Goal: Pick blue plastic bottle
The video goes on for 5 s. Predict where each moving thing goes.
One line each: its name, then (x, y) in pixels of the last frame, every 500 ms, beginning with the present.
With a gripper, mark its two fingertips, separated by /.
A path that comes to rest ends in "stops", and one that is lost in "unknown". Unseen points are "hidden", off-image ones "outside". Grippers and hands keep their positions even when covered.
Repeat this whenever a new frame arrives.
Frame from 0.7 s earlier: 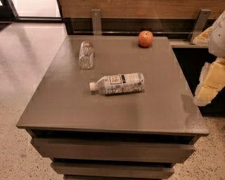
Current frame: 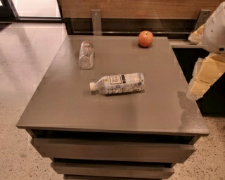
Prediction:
plastic bottle with blue and white label: (119, 84) (119, 84) (119, 84) (119, 84) (119, 84) (119, 84) (119, 84) (119, 84) (119, 84) (118, 84) (120, 79)
robot gripper: (192, 98)/(191, 85) (170, 88)/(169, 77) (156, 86)/(155, 74) (146, 87)/(144, 75) (136, 89)/(134, 75) (129, 91)/(125, 78) (121, 94)/(117, 80) (121, 98)/(116, 84) (118, 97)/(115, 84) (116, 95)/(113, 84) (118, 90)/(115, 80)

